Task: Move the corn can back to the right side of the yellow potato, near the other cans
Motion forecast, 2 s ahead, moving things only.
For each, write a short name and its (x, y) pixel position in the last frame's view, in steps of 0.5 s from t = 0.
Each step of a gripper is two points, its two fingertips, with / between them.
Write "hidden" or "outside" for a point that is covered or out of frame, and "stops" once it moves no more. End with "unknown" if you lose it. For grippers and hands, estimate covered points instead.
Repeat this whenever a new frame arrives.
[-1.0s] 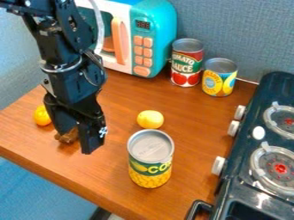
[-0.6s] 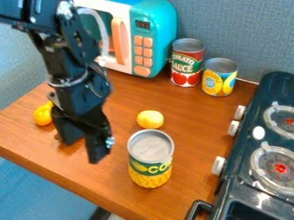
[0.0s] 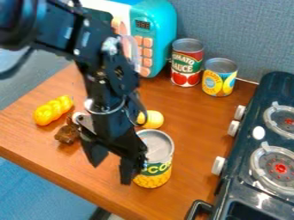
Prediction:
yellow and green corn can: (151, 158) (151, 158) (173, 142) (185, 119) (187, 113)
black robot gripper: (95, 166)/(125, 184) (112, 169)/(142, 186) (142, 148)/(174, 163) (158, 125)/(190, 134) (151, 116)/(182, 123)

